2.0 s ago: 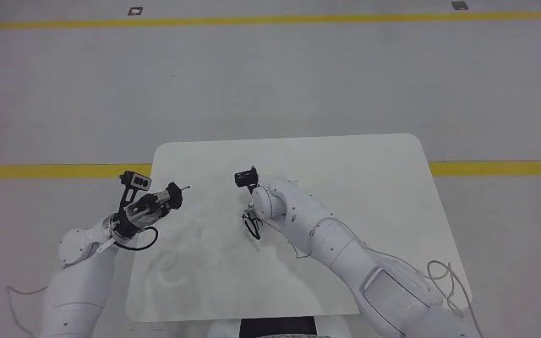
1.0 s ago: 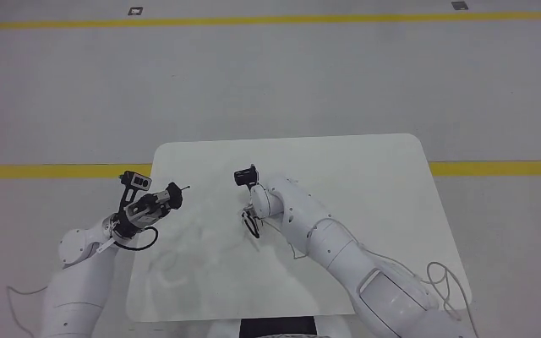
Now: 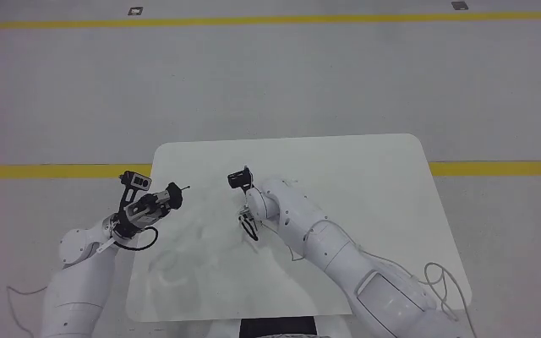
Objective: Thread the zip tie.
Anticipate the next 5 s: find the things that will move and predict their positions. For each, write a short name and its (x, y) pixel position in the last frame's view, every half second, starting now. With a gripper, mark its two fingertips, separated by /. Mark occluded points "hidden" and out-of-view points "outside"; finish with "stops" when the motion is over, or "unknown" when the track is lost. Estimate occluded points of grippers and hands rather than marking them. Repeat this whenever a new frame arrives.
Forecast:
black zip tie: hidden hidden hidden (236, 219) (235, 220) (235, 220) (235, 218) (240, 213) (246, 207) (246, 203) (238, 193)
robot's right gripper: (246, 215)/(256, 211) (246, 219)/(257, 214) (244, 216)/(255, 211) (247, 216)/(252, 213) (247, 217)/(252, 215) (250, 216)/(251, 216) (249, 214)/(249, 213) (248, 208)/(249, 208) (249, 206)/(250, 206) (242, 197)/(243, 196) (240, 199)/(240, 199)

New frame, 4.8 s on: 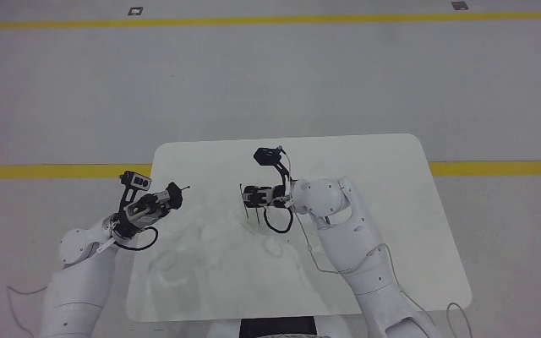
black zip tie: (175, 193) (177, 190) (180, 190) (183, 191) (186, 188) stops
black zip tie: (244, 201) (227, 181) (222, 161) (220, 160) (215, 160) (210, 160) (205, 161) stops
robot's left gripper: (181, 189)/(180, 189) (183, 187)/(182, 187) (187, 189)/(187, 189) (190, 186)/(190, 186) (194, 183)/(193, 182) stops
robot's right gripper: (242, 197)/(243, 197) (226, 176)/(227, 176) (220, 157)/(220, 157) (220, 154)/(221, 154) (210, 154)/(211, 154) (208, 158)/(209, 158) (202, 159)/(202, 159) stops

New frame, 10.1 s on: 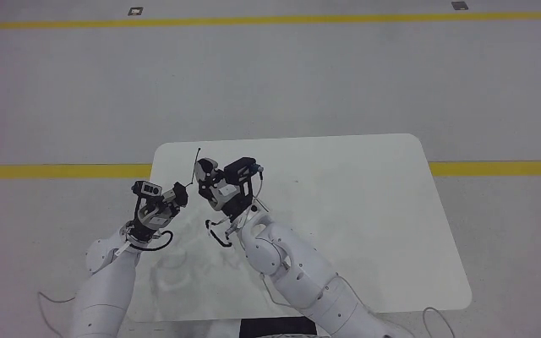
black zip tie: (195, 165) (195, 165) (196, 166) (196, 168) (195, 170) (195, 170) (195, 171) (194, 173) (192, 175) (190, 176) (188, 174)
robot's right gripper: (194, 163)/(195, 162) (195, 162)/(195, 161) (196, 164)/(196, 163) (193, 167)/(194, 167) (193, 169)/(194, 168) (193, 170)/(194, 170) (194, 169)/(195, 168) (192, 171)/(193, 171) (192, 174)/(193, 173) (187, 171)/(204, 163) (191, 176)/(237, 153)

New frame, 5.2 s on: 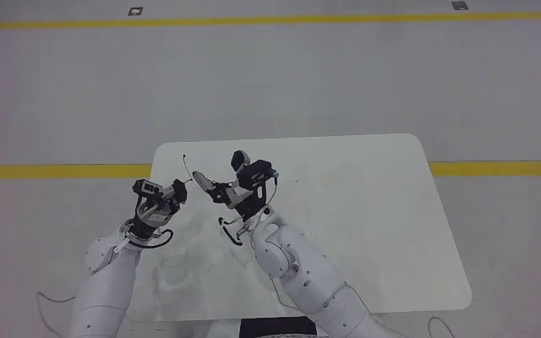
black zip tie: (178, 187) (173, 183) (174, 174) (179, 168) stops
black zip tie: (188, 172) (180, 165) (180, 154) (184, 148) (186, 147) (189, 147) (189, 147) (186, 148) (186, 147) (193, 157) (198, 160)
robot's left gripper: (184, 183)/(183, 183) (176, 179)/(175, 179) (179, 172)/(178, 171) (187, 165)/(186, 164) stops
robot's right gripper: (191, 176)/(237, 153) (191, 185)/(237, 145) (193, 184)/(237, 143) (192, 183)/(237, 143) (190, 180)/(231, 145) (197, 166)/(206, 158) (192, 170)/(204, 158) (190, 167)/(202, 156) (193, 162)/(195, 160) (197, 162)/(198, 162) (212, 161)/(213, 161)

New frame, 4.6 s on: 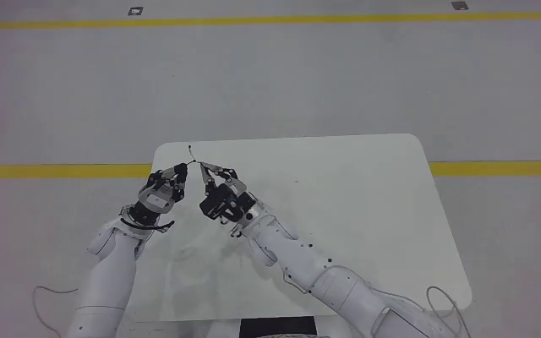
black zip tie: (181, 167) (181, 167) (181, 167) (181, 167) (181, 168) (181, 168) (181, 167) (180, 170) (171, 179) (167, 181) (165, 180)
black zip tie: (195, 160) (199, 160) (203, 161) (207, 162) (210, 167) (208, 169) (206, 170) (204, 173) (196, 181) (193, 183) (191, 182)
robot's left gripper: (187, 165)/(186, 164) (187, 165)/(186, 164) (187, 165)/(186, 164) (187, 165)/(186, 164) (187, 165)/(186, 164) (187, 165)/(186, 164) (187, 165)/(186, 164) (187, 166)/(187, 165) (177, 180)/(177, 180) (169, 178)/(169, 178) (169, 178)/(169, 178)
robot's right gripper: (200, 162)/(201, 162) (214, 161)/(215, 160) (219, 161)/(219, 161) (216, 163)/(216, 163) (218, 167)/(218, 167) (225, 165)/(225, 164) (223, 174)/(261, 144) (229, 171)/(274, 140) (261, 153)/(303, 135) (266, 153)/(307, 136) (266, 153)/(307, 136)

